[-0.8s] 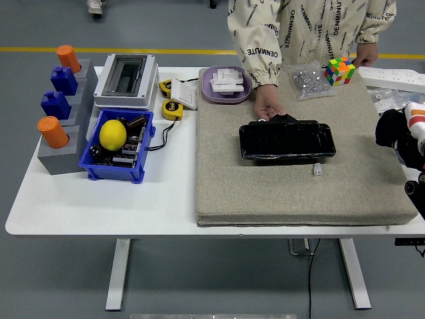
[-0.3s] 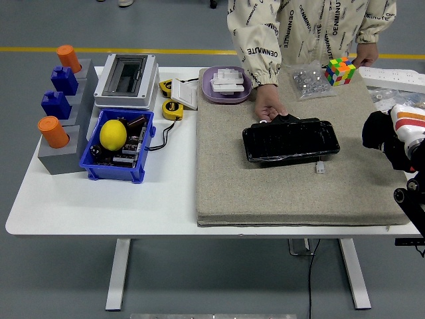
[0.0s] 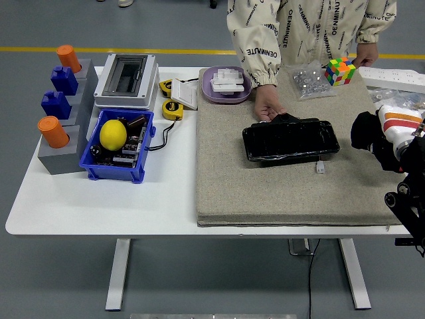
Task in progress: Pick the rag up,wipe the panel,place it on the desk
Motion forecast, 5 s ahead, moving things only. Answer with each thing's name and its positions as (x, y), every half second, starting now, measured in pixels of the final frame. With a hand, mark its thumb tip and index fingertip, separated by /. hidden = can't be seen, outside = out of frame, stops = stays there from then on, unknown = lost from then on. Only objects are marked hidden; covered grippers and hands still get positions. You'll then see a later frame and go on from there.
black rag with red patch: (377, 140) (384, 147) (384, 149) (383, 146) (380, 147) (373, 152) (369, 156) (370, 158) (375, 157) stops
robot hand: (370, 148)/(363, 130) (377, 154)/(371, 136) (376, 155)/(371, 137) (376, 152)/(371, 134) (372, 153)/(370, 134) (361, 151)/(369, 134) (355, 148)/(370, 133) (359, 143)/(375, 126) (369, 135)/(386, 112) (377, 127)/(397, 99) (371, 129)/(386, 96)
human hand on the right: (353, 66)/(360, 70) (353, 66)/(360, 70) (353, 66)/(360, 70) (353, 66)/(360, 70) (353, 66)/(360, 70) (353, 66)/(360, 69) (354, 61)/(360, 64) (358, 57)/(362, 65) (363, 69)/(364, 85) (356, 113)/(364, 123) (361, 127)/(371, 138)

